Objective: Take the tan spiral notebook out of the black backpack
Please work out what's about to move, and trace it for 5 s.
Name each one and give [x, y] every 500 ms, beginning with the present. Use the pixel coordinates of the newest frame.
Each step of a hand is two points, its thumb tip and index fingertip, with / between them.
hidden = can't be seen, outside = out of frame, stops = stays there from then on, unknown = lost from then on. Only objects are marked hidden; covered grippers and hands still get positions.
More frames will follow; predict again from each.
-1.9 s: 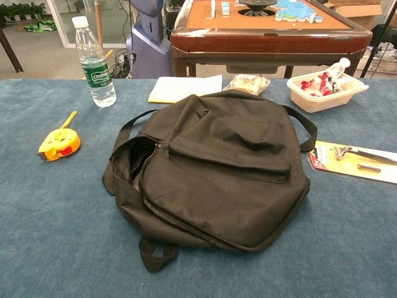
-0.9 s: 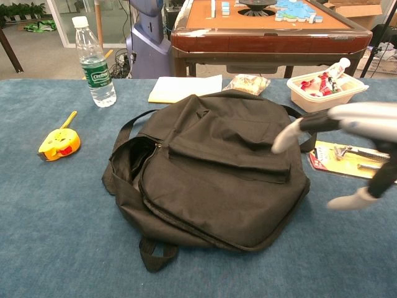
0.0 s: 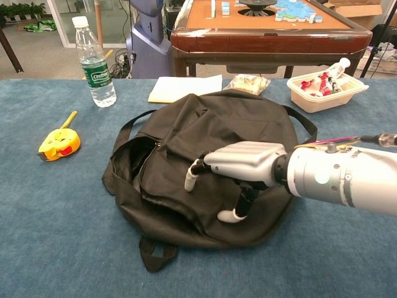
tan spiral notebook: hidden [221, 173] [221, 173] [221, 173] [221, 173] [221, 173] [221, 173] [220, 172] [218, 170] [218, 170] [228, 168]
left robot hand: outside outside outside [89, 142]/[96, 135] [148, 181]/[163, 164] [164, 193]/[191, 174] [177, 200]/[209, 179] [176, 196]/[208, 175] [168, 190]/[202, 169] [167, 186]/[200, 166] [185, 190]/[218, 167]
right robot hand: [218, 216]/[188, 190] [214, 184]/[198, 171] [236, 125]/[228, 112] [253, 110]/[247, 99] [250, 110]/[247, 98] [247, 111]/[244, 99] [245, 112]/[242, 100] [245, 114]/[242, 102] [248, 116]/[245, 102] stops

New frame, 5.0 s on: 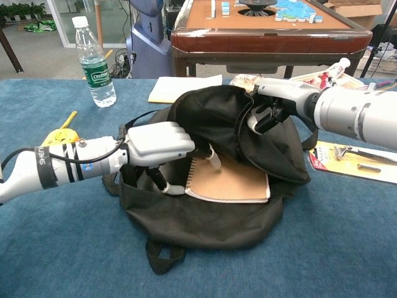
tan spiral notebook: [228, 168] [231, 166] [234, 163] [236, 167] [230, 172] [203, 168] [150, 115] [107, 72] [110, 59] [142, 79] [158, 115]
left robot hand: [185, 190]/[218, 167] [190, 190]/[220, 164] [200, 177]/[224, 163] [204, 175]/[220, 174] [202, 168]/[213, 173] [182, 141]/[194, 143] [126, 65]/[141, 62] [79, 14]/[97, 12] [92, 1]/[108, 1] [140, 30]/[150, 31] [168, 79]/[176, 82]
right robot hand: [251, 117]/[247, 103] [252, 117]/[249, 103] [253, 116]/[250, 102] [255, 115]/[252, 101] [257, 114]/[255, 101] [261, 114]/[258, 102] [260, 128]/[256, 114] [258, 158]/[235, 116] [293, 149]/[260, 85] [329, 125]/[299, 58] [343, 119]/[315, 51]

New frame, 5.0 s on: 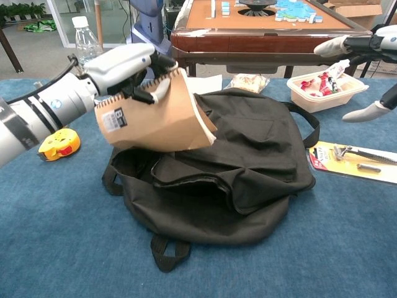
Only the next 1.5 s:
tan spiral notebook: [158, 115] [148, 133] [141, 171] [141, 171]
left robot hand: [168, 79]/[176, 82] [147, 124]/[173, 71] [79, 124]/[105, 71] outside
right robot hand: [343, 119]/[315, 51] [360, 112]/[331, 44] [396, 119]/[369, 55] outside

